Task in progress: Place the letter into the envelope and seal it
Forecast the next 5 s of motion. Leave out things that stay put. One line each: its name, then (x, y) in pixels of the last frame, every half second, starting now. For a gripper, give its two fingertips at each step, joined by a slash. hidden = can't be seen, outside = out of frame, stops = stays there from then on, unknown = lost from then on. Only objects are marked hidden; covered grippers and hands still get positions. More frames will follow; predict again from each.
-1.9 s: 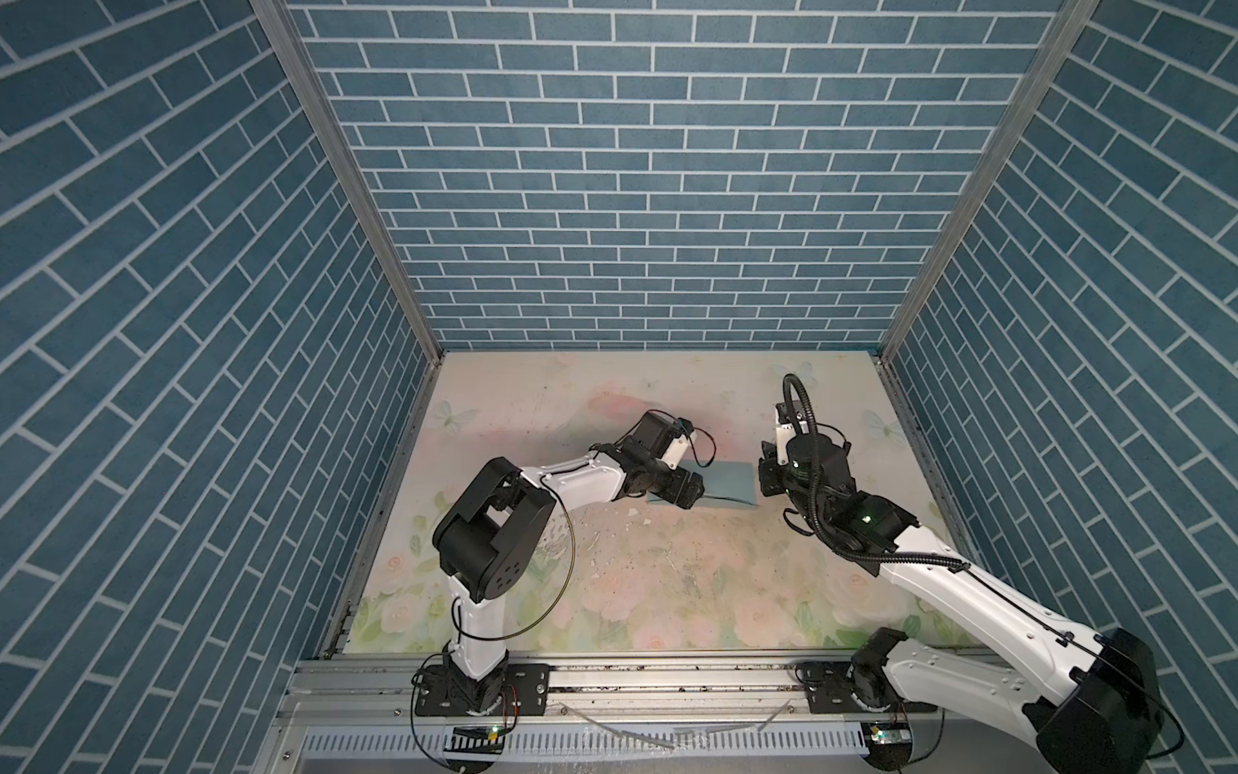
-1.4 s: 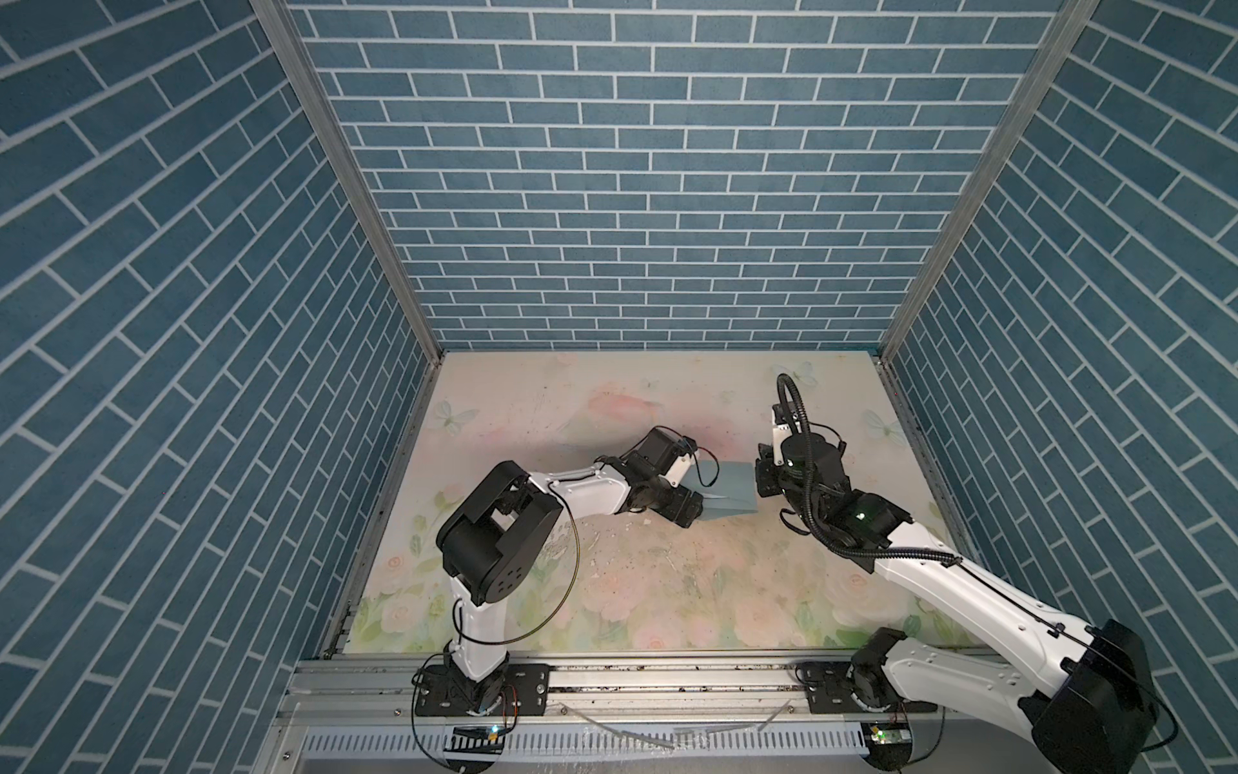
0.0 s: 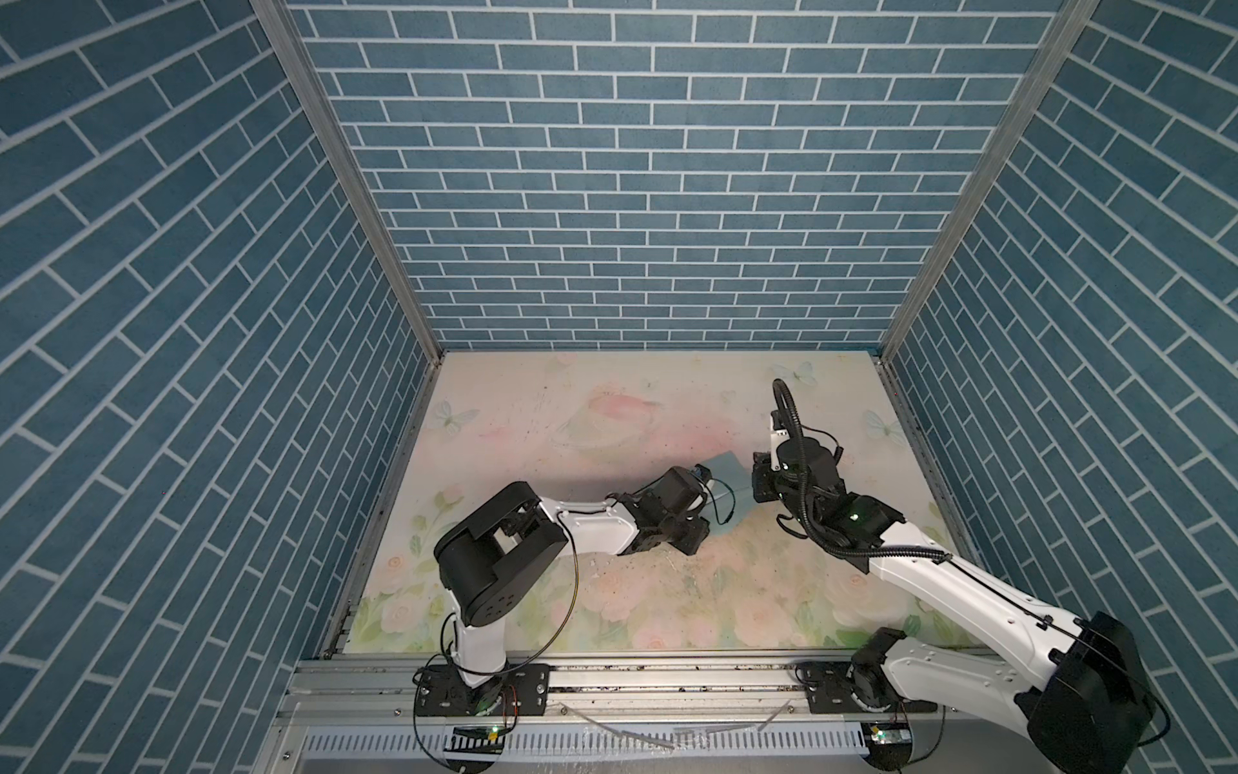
robot's left gripper: (689, 521)/(708, 534) (680, 489)/(697, 497) (689, 503)/(695, 506) (694, 522)/(695, 522) (688, 529)/(689, 529) (688, 529)/(689, 530) (687, 528)/(688, 529) (686, 527)/(687, 527) (687, 525)/(688, 525) stops
robot's right gripper: (757, 455)/(769, 454) (733, 458)/(744, 456) (717, 460)/(727, 458) (713, 463)/(723, 461) (702, 466)/(712, 464) (694, 473)/(704, 470) (687, 479)/(696, 475) (689, 479)/(698, 475) (693, 478)/(703, 473) stops

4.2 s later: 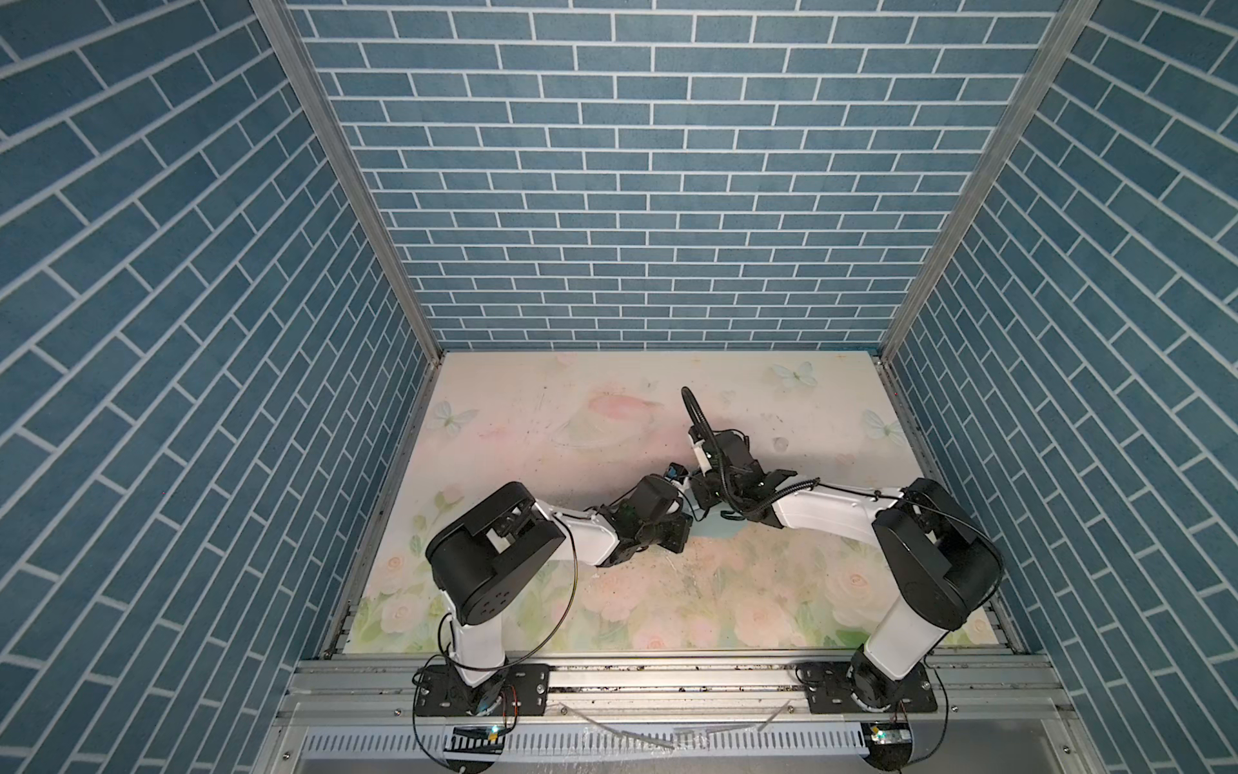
robot's left gripper: (688, 524)/(689, 524) (688, 523)/(689, 523) (684, 493)/(685, 493) stops
robot's right gripper: (695, 477)/(705, 472) (697, 476)/(706, 471) (699, 474)/(709, 470) (699, 474)/(709, 470) (699, 474)/(708, 470) (699, 474)/(709, 469) (700, 474)/(710, 469) (702, 474)/(711, 469) (705, 473)/(714, 468) (712, 470)/(722, 466) (723, 469)/(734, 465)

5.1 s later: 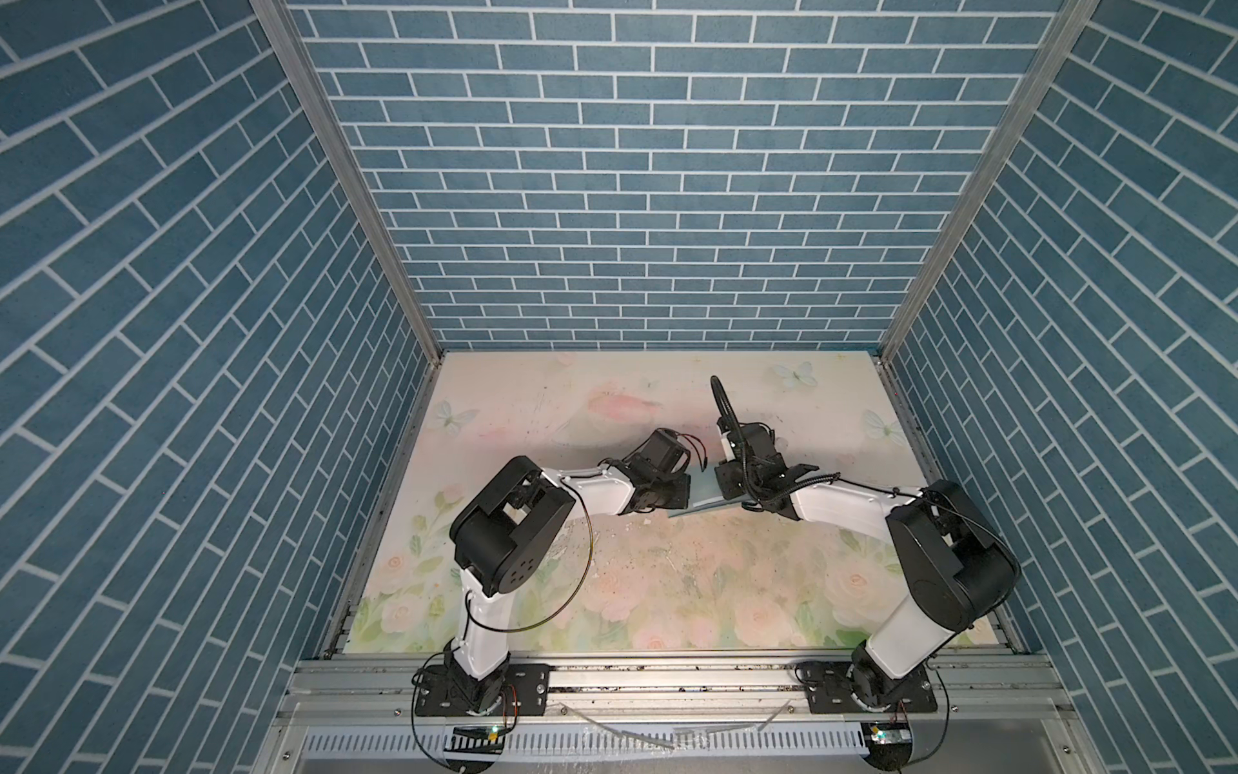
robot's right gripper: (724, 469)/(734, 465) (730, 464)/(740, 461) (721, 456)/(731, 452) (701, 468)/(711, 464) (699, 470)/(708, 466) (702, 469)/(712, 465) (712, 467)/(721, 463) (727, 467)/(737, 464) (736, 467)/(747, 464) (722, 459)/(732, 455) (694, 471)/(704, 466)

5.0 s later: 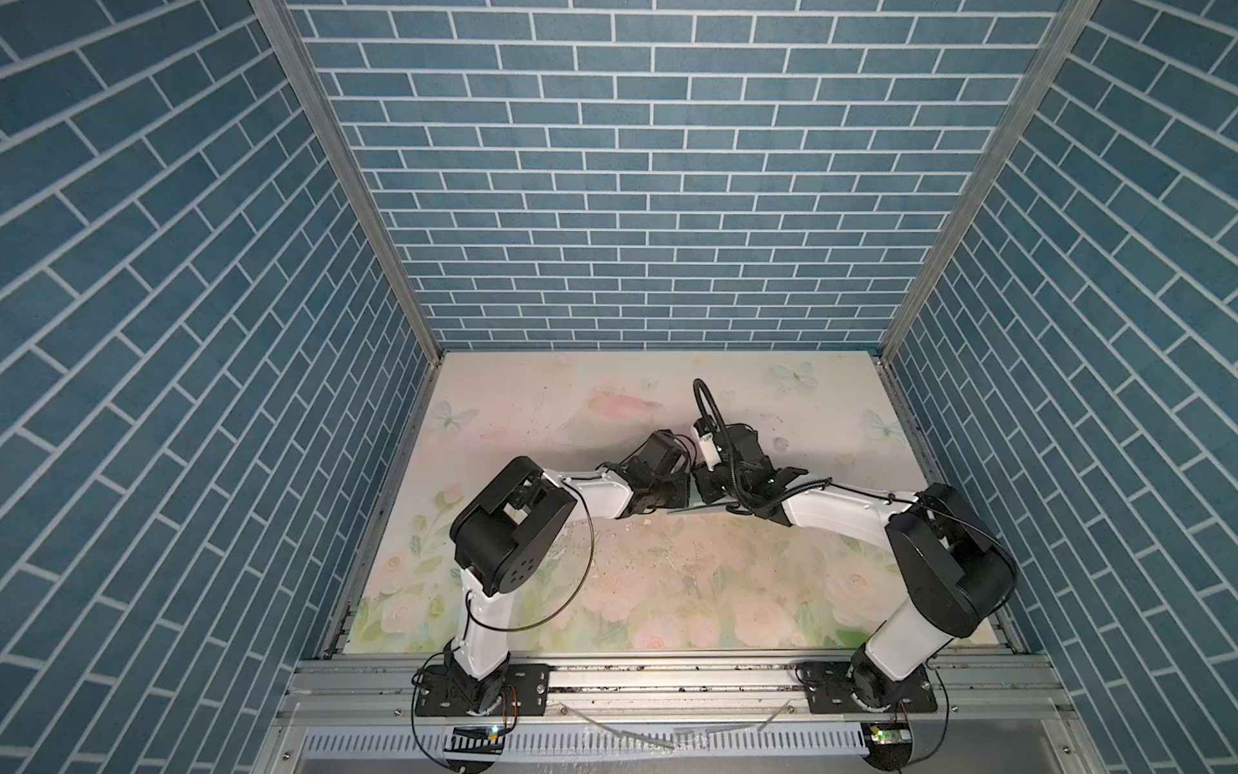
robot's left gripper: (682, 492)/(682, 492) (681, 492)/(682, 492) (682, 491)/(683, 491) (682, 491)/(683, 491) (682, 491)/(683, 491) (682, 491)/(683, 491) (682, 491)/(683, 491) (682, 491)/(683, 491) (677, 491)/(679, 491) (662, 431)/(686, 420) (687, 419)/(686, 385)
robot's right gripper: (694, 471)/(704, 466) (693, 472)/(703, 468) (698, 471)/(708, 467) (714, 470)/(724, 467) (726, 474)/(736, 471) (735, 478)/(746, 476) (744, 481)/(755, 479) (748, 468)/(759, 466) (752, 447)/(763, 445) (749, 416)/(759, 414) (730, 399)/(739, 395)

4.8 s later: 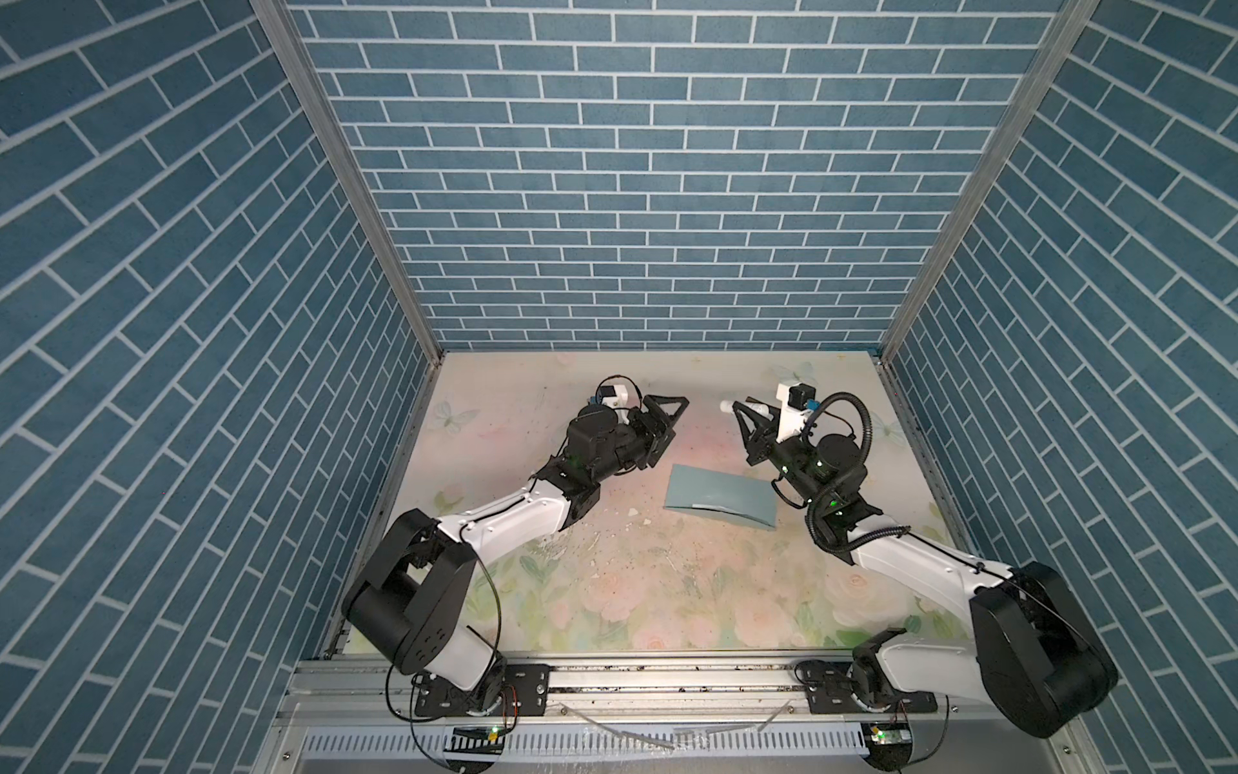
white glue stick: (735, 408) (725, 406) (713, 407) (710, 408) (712, 407) (712, 405) (690, 423) (658, 439) (641, 447) stops
robot's left gripper: (673, 430)/(686, 401) (695, 417)/(686, 380) (703, 415)/(693, 382) (703, 412)/(696, 390) (703, 408)/(699, 397) (703, 404)/(700, 393) (681, 416)/(684, 407) (647, 422)/(658, 421) (633, 436)/(644, 440) stops
robot's right gripper: (737, 403)/(746, 400) (724, 398)/(733, 393) (711, 402)/(720, 397) (700, 405)/(708, 399) (698, 405)/(707, 398) (690, 411)/(713, 394) (714, 426)/(746, 407) (745, 484)/(782, 488) (733, 497)/(761, 522) (722, 500)/(744, 527) (723, 514)/(728, 521)

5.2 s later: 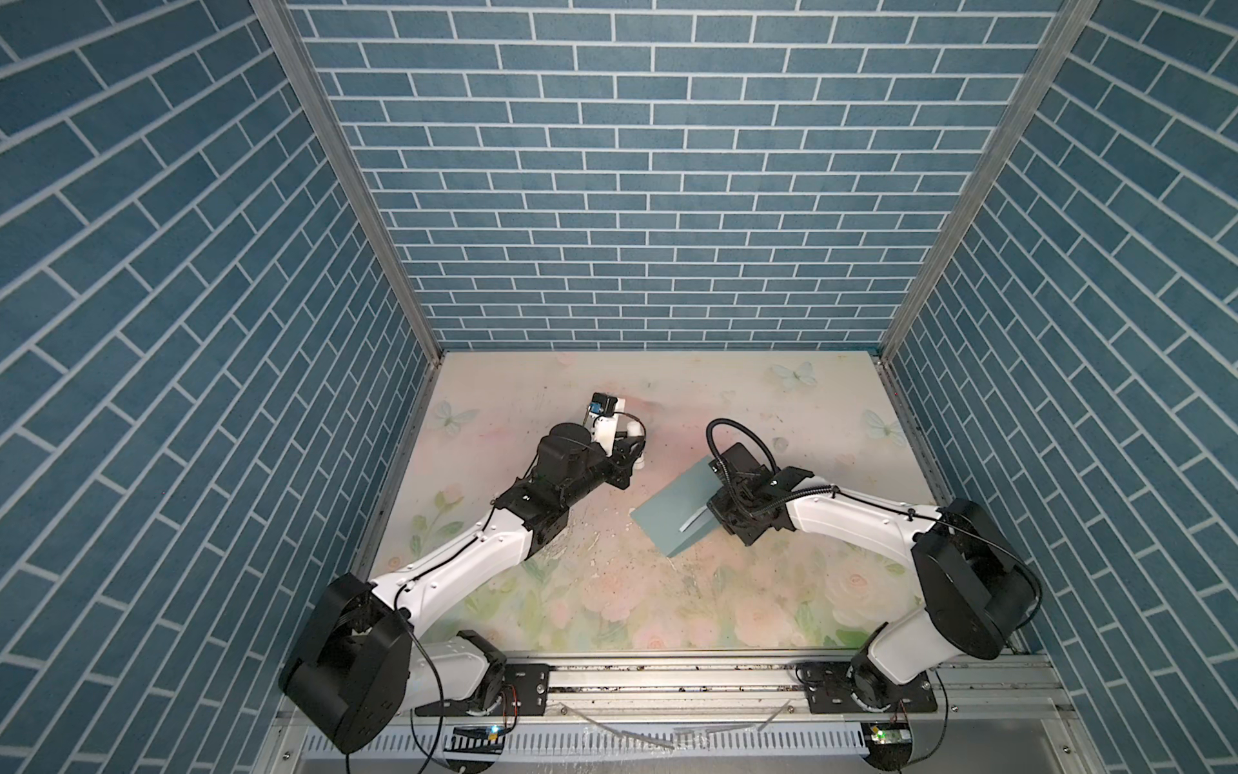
white glue stick: (636, 449) (636, 451) (640, 459) (648, 466) (662, 482) (664, 487) stops
robot's left gripper: (632, 435)/(643, 439) (633, 436)/(644, 441) (637, 444)/(648, 450) (644, 451)/(654, 457) (661, 467)/(670, 473) (665, 476)/(675, 481) stops
robot's right gripper: (722, 518)/(723, 519) (723, 509)/(723, 510) (720, 488)/(720, 488) (705, 471)/(724, 473) (737, 468)/(755, 474) (740, 478)/(746, 480) (723, 485)/(725, 487) (705, 497)/(707, 498) (696, 505)/(696, 505) (685, 503)/(686, 504) (685, 505)/(685, 505)

